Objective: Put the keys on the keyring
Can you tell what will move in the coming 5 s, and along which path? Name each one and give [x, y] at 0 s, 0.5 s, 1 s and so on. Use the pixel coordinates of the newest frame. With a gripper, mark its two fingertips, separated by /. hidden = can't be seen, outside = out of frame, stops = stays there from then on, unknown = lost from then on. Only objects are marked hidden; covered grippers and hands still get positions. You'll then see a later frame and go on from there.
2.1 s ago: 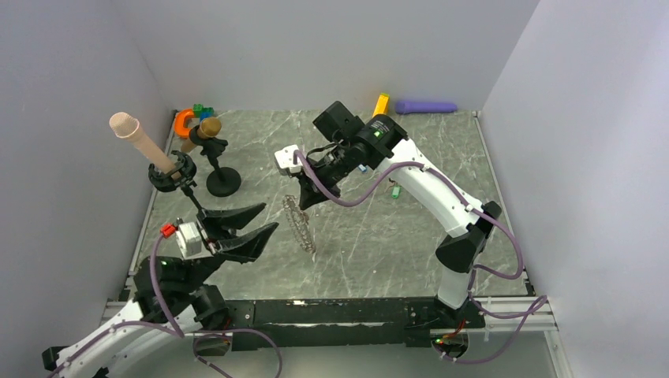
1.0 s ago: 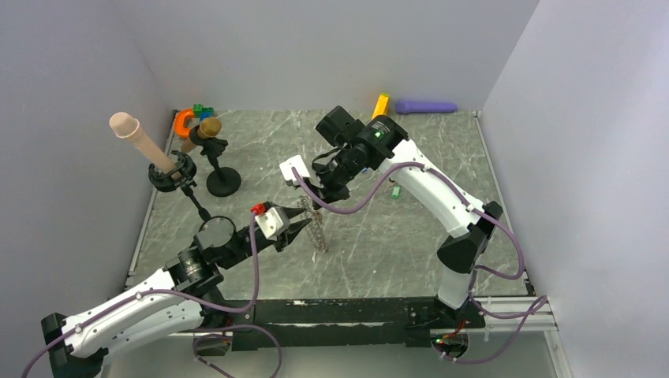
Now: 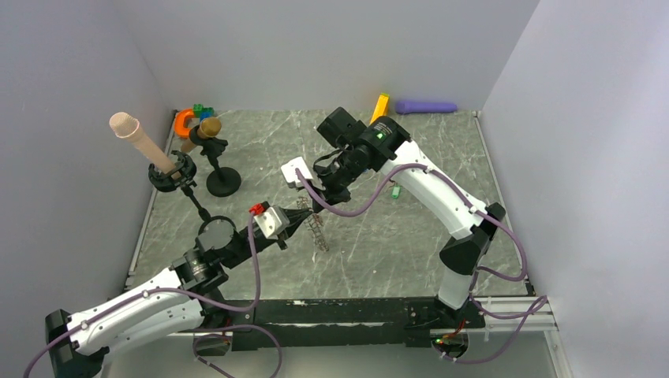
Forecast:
large metal keyring disc: [314, 223] [305, 231] [298, 225] [294, 223] [292, 222] [294, 222] [292, 222] [297, 221] [302, 222] stops
key with red tag: [317, 216] [307, 221] [298, 216] [296, 215] [295, 214] [295, 214] [294, 214] [300, 213] [308, 217] stops
robot's left gripper: [312, 211]/[312, 211] [302, 214]/[302, 214] [290, 208]/[290, 208] [288, 206]/[288, 206] [287, 205]/[287, 205] [290, 205]/[290, 205] [289, 205]/[289, 205] [291, 205]/[291, 205] [297, 206]/[297, 206] stops
robot's right gripper: [314, 212]/[314, 212] [313, 215]/[311, 210] [306, 208]/[304, 202] [298, 199]/[297, 196] [295, 206]/[294, 204] [294, 209]/[294, 209] [294, 211]/[294, 211] [305, 205]/[302, 198] stops

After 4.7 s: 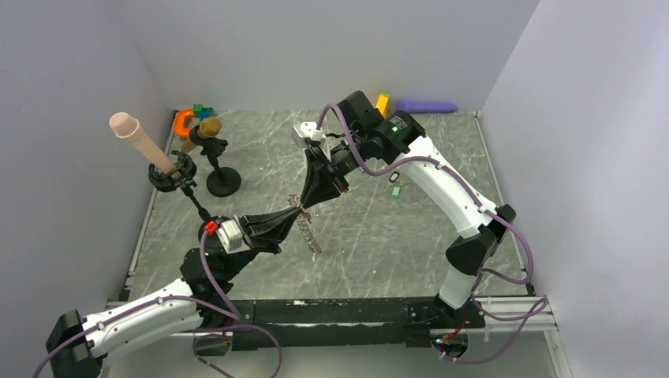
large metal keyring disc: [304, 223] [304, 223] [301, 224] [302, 224] [305, 224] [311, 224] [316, 224] [320, 226] [321, 226] [315, 226] [309, 226]
key with red tag: [308, 217] [308, 214] [306, 217] [308, 217] [313, 217] [318, 217] [324, 217] [325, 218] [326, 220] [322, 219] [317, 216]
robot's left gripper: [300, 208]/[300, 208] [298, 207]/[298, 207] [298, 207]/[298, 207] [298, 207]/[298, 207] [278, 199]/[287, 211] [301, 208]/[309, 222] [311, 209]/[315, 218] [316, 210]/[318, 214] [316, 210]/[318, 213] [317, 213]/[317, 213] [308, 211]/[308, 211]
robot's right gripper: [302, 207]/[300, 203] [302, 207]/[299, 203] [302, 207]/[301, 205] [301, 208]/[301, 208] [307, 209]/[307, 209] [319, 208]/[319, 208] [320, 209]/[320, 209] [321, 210]/[321, 210] [321, 212]/[321, 212] [321, 215]/[321, 214] [317, 210]/[315, 203]

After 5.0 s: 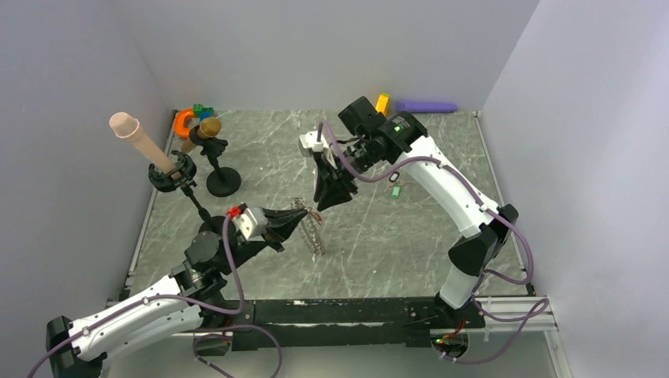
large metal keyring disc: [308, 226] [299, 216] [300, 211] [297, 211] [299, 211] [301, 210] [300, 211] [300, 214] [296, 218] [295, 215] [304, 212]
key with red tag: [317, 216] [302, 207] [301, 202] [304, 203] [304, 202] [303, 198] [305, 199] [306, 203] stops
robot's left gripper: [306, 209]/[306, 209] [295, 197]/[295, 197] stops
robot's right gripper: [317, 209]/[315, 201] [312, 198]/[309, 189] [303, 196]/[300, 187] [301, 196]/[300, 191] [301, 194]/[301, 192] [304, 198]/[302, 193] [306, 196]/[304, 191] [305, 195]/[304, 194] [304, 200]/[304, 200] [308, 199]/[307, 198] [310, 201]/[307, 194]

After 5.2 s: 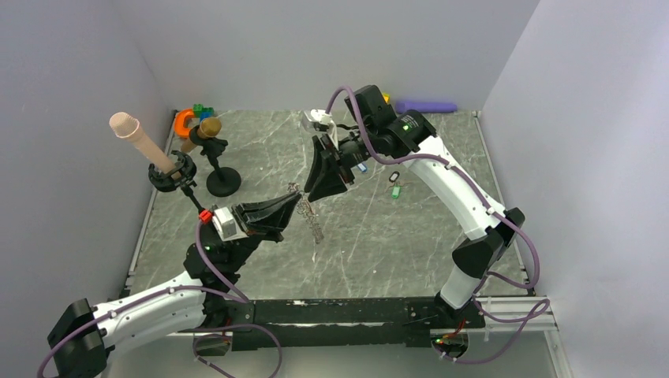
large metal keyring disc: [306, 213] [305, 214] [304, 215] [301, 215] [301, 220] [300, 218] [299, 218] [300, 220] [304, 224] [314, 229] [317, 229]
key with red tag: [307, 205] [306, 206] [306, 206] [303, 206] [304, 210] [303, 209] [304, 208] [304, 209] [310, 217] [320, 221] [323, 223]
robot's left gripper: [298, 193]/[298, 193] [298, 193]/[298, 193] [298, 193]/[298, 193] [298, 194]/[298, 194] [297, 197]/[297, 197] [296, 197]/[296, 197] [297, 196]/[297, 196] [297, 196]/[297, 196] [286, 195]/[293, 205] [284, 193]/[296, 217] [311, 213]/[315, 228]
robot's right gripper: [308, 198]/[305, 191] [303, 198]/[301, 192] [301, 197]/[301, 196] [301, 198]/[301, 198] [301, 201]/[301, 201] [303, 202]/[302, 200] [304, 204]/[301, 198] [301, 199]/[301, 199] [306, 204]/[306, 204] [320, 211]/[320, 211] [323, 212]/[323, 212]

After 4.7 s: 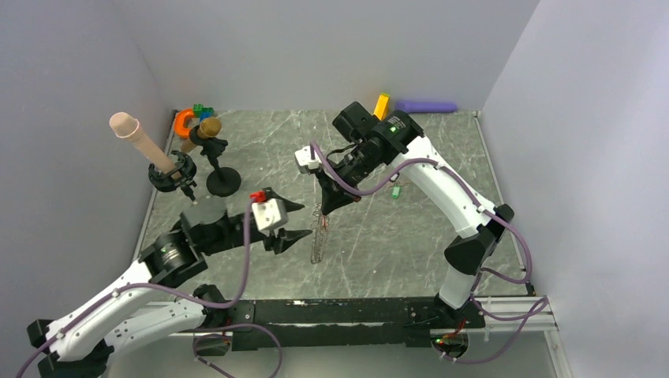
robot's left gripper: [303, 208]/[311, 230] [315, 212]/[318, 223] [319, 212]/[321, 217] [320, 215]/[320, 215] [309, 218]/[309, 218] [309, 213]/[309, 213] [307, 212]/[307, 212] [306, 212]/[306, 212] [308, 210]/[308, 210] [309, 209]/[309, 209] [305, 215]/[305, 215]

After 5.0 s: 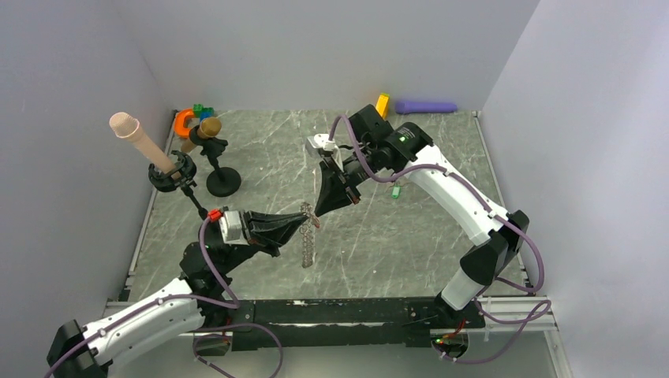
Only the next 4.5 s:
large metal keyring disc: [307, 234] [312, 233] [312, 231] [310, 222] [320, 179] [319, 156] [306, 167] [300, 184] stops
key with red tag: [316, 222] [317, 223] [316, 222] [315, 213] [324, 170] hidden [296, 182] [293, 190] stops
robot's left gripper: [305, 215]/[305, 215] [313, 211]/[313, 211] [311, 216]/[311, 216] [308, 207]/[308, 207] [322, 157]/[322, 157] [317, 129]/[317, 129] [299, 170]/[299, 170] [282, 181]/[293, 183] [277, 181]/[304, 196] [226, 189]/[255, 203]
robot's right gripper: [315, 213]/[315, 213] [317, 216]/[317, 216] [318, 215]/[318, 215] [331, 211]/[328, 200] [364, 194]/[365, 183] [371, 191]/[372, 180] [370, 193]/[371, 181] [370, 196]/[371, 185] [380, 189]/[385, 176] [407, 158]/[432, 146]

